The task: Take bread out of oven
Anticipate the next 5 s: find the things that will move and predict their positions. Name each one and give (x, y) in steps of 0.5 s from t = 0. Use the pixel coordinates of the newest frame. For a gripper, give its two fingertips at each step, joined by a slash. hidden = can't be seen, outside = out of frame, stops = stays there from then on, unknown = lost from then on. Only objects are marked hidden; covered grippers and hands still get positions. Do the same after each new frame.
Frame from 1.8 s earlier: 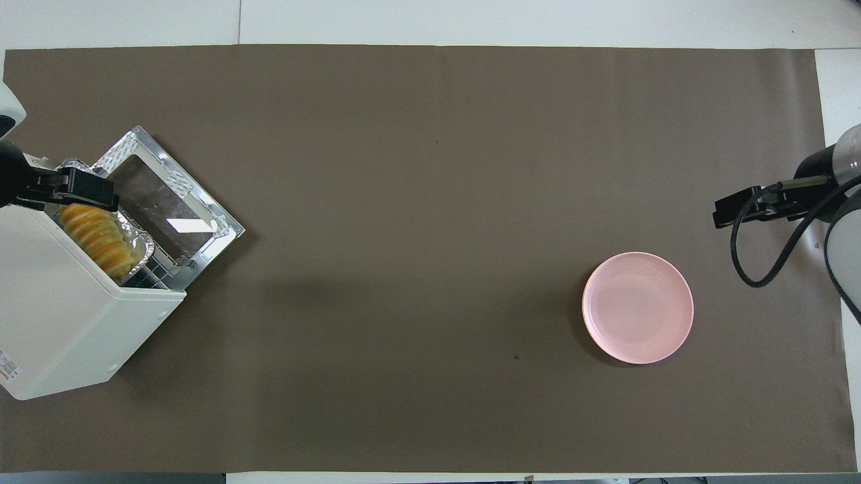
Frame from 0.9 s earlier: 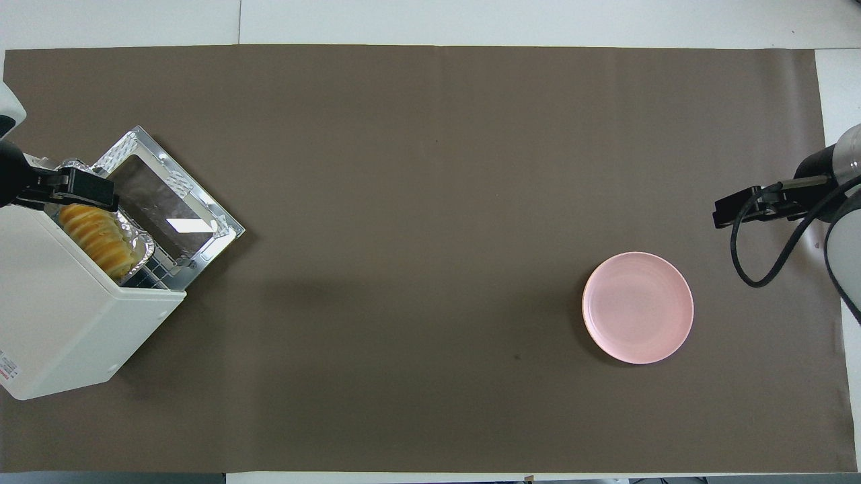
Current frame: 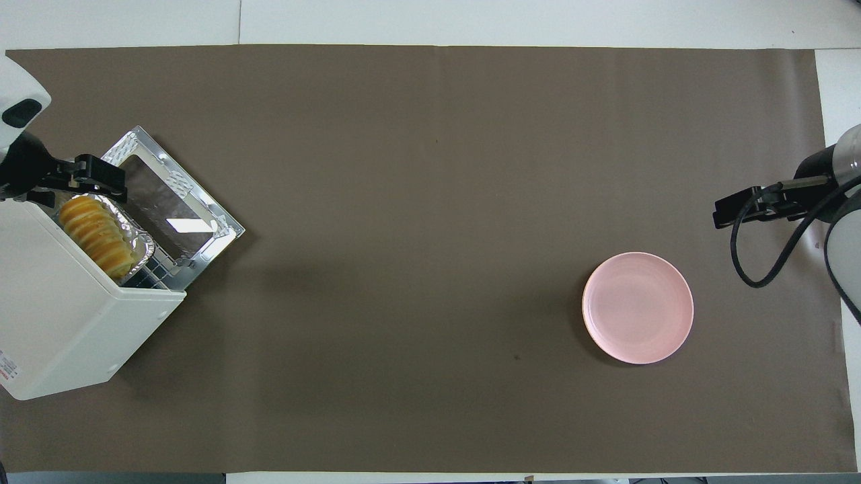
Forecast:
aluminium foil tray: (98, 239) (98, 239) (98, 239) (98, 239) (98, 239) (98, 239) (107, 235) (124, 225) (179, 208) (286, 218) (352, 226)
golden ridged bread loaf: (97, 238) (97, 238) (97, 238) (97, 238) (97, 238) (97, 238) (105, 234) (123, 225) (182, 205) (290, 216) (356, 227)
robot's left gripper: (118, 193)/(49, 198) (163, 180)/(101, 194) (154, 175)/(100, 203) (152, 186)/(104, 216) (155, 187)/(109, 219) (149, 190)/(111, 217) (135, 204)/(125, 211) (135, 197)/(134, 197) (208, 166)/(208, 167) (325, 183)/(324, 184) (389, 204)/(388, 205)

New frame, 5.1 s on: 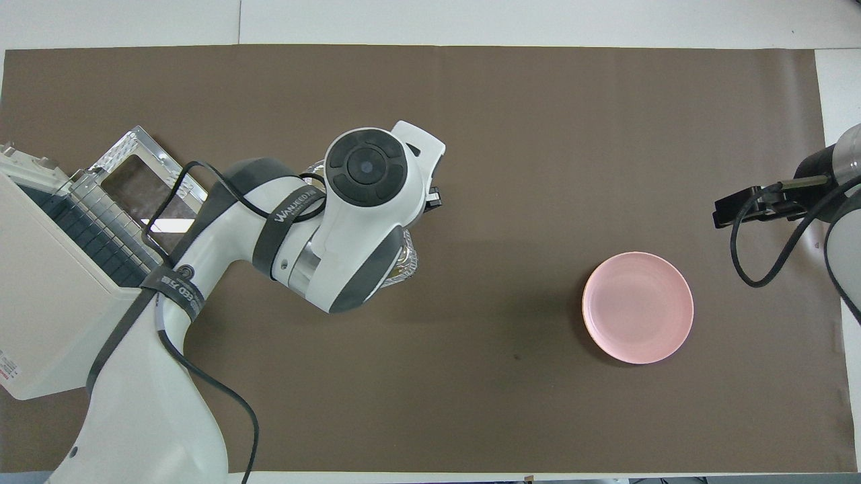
aluminium foil tray: (362, 226) (413, 247) (428, 255) (429, 257) (429, 257) (429, 257) (429, 257) (429, 257) (432, 257) (451, 236) (521, 192)
golden ridged bread loaf: (365, 229) (417, 253) (430, 261) (430, 262) (430, 262) (430, 262) (430, 262) (430, 262) (434, 262) (453, 242) (522, 199)
robot's left gripper: (401, 209)/(400, 210) (452, 253)/(451, 253) (459, 258)/(458, 258) (481, 240)/(438, 239) (342, 170)/(279, 169) (146, 173)/(75, 186) (56, 226)/outside (86, 226)/(12, 235) (108, 223)/(37, 230) (92, 220)/(19, 228) (90, 220)/(17, 228)
robot's right gripper: (788, 210)/(720, 218) (788, 210)/(720, 218) (788, 210)/(720, 218) (781, 210)/(713, 218) (733, 201)/(666, 217) (577, 212)/(521, 222) (501, 237)/(451, 237) (497, 257)/(449, 252) (494, 266)/(457, 262) (475, 258)/(474, 258) (561, 184)/(560, 184)

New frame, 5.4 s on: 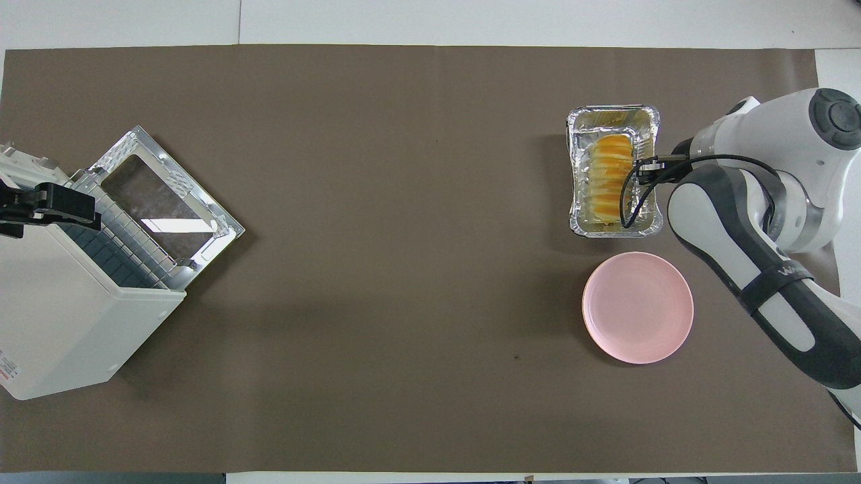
aluminium foil tray: (613, 171) (634, 180) (633, 183) stops
golden ridged bread loaf: (611, 179) (628, 187) (627, 190) (626, 192) (626, 192) (626, 192) (626, 193) (625, 194) (637, 202) (666, 256) (660, 290)
robot's right gripper: (646, 177)/(646, 177) (662, 185)/(661, 185) (663, 189)/(657, 189) (678, 175)/(637, 175) (644, 178)/(599, 177) (643, 186)/(599, 185) (643, 190)/(600, 189) (632, 193)/(610, 192) (629, 195)/(623, 195) (671, 252)/(665, 253) (658, 315)/(653, 316)

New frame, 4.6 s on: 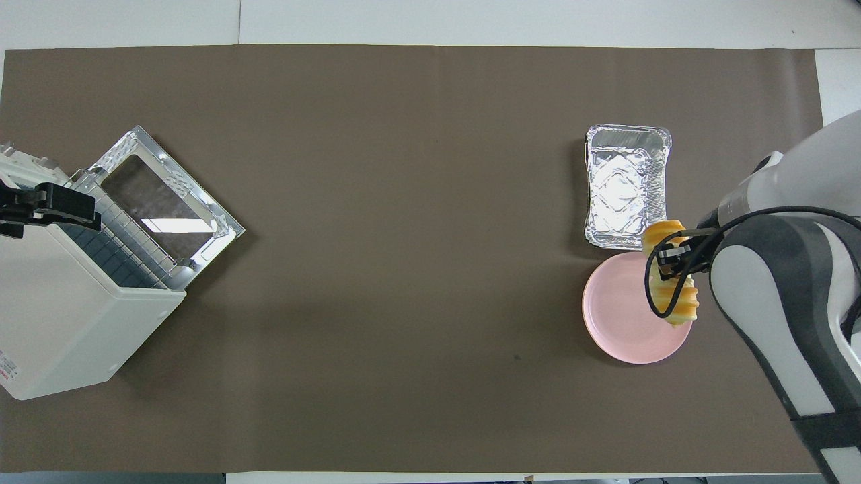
golden ridged bread loaf: (670, 272) (658, 294) (646, 310) (637, 308) (628, 309) stops
robot's right gripper: (671, 268)/(665, 268) (656, 316)/(651, 316) (646, 308)/(641, 308) (639, 307)/(634, 308) (640, 307)/(623, 309) (682, 266)/(629, 274) (770, 226)/(701, 237) (816, 215)/(742, 224) (819, 215)/(747, 223) (840, 218)/(768, 223) (835, 218)/(762, 223)

